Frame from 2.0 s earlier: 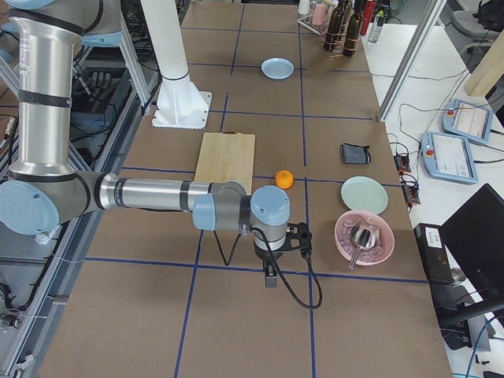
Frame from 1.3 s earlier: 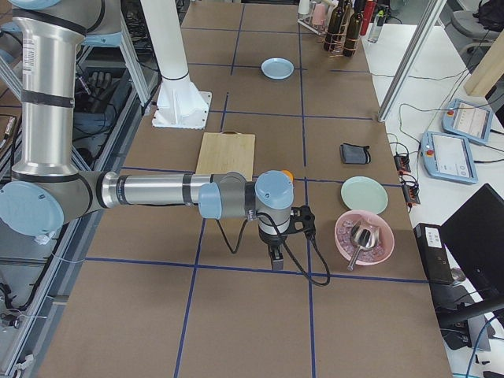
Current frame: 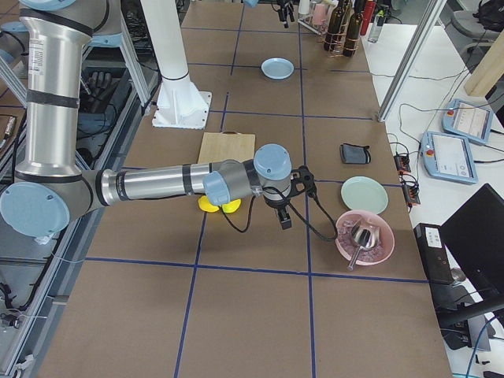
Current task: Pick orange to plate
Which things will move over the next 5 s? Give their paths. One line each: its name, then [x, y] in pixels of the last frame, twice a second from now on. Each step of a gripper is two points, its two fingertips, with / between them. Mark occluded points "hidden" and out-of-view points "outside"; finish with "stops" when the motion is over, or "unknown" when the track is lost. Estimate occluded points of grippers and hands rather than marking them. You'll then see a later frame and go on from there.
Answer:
light blue plate: [277, 68] [277, 68] [278, 71] [280, 74] [281, 79] [282, 98] [283, 111] stops
robot's left gripper: [289, 29]/[284, 36] [276, 52]/[275, 58] [273, 60]/[273, 64] [273, 62]/[273, 62] [279, 71]/[279, 71] [279, 97]/[280, 97] [278, 101]/[278, 102] [285, 75]/[282, 83] [304, 26]/[297, 36] outside/[294, 5] outside/[275, 2]

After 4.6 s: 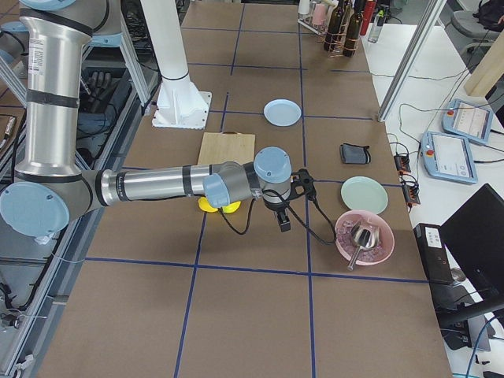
orange: hidden hidden [284, 180] [284, 180] [284, 180] [284, 180] [286, 164] [290, 140] [290, 124] [288, 119] [285, 114]
robot's left gripper: outside/[288, 3] outside/[273, 2] stops
robot's right gripper: [275, 201]/[283, 225] [275, 199]/[284, 224] [282, 185]/[289, 207] [286, 167]/[291, 185] [286, 165]/[290, 182] [282, 172]/[287, 187] [283, 172]/[287, 185] [288, 148]/[291, 160] [292, 112]/[292, 122] [287, 107]/[286, 115] [283, 107]/[282, 117]

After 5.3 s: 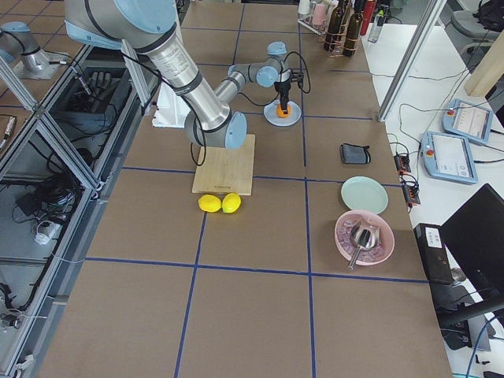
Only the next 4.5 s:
robot's right gripper: [287, 102]/[286, 114] [302, 106]/[303, 119] [307, 138]/[315, 153] [302, 179]/[314, 197] [280, 226]/[289, 250] [259, 247]/[263, 273] stops

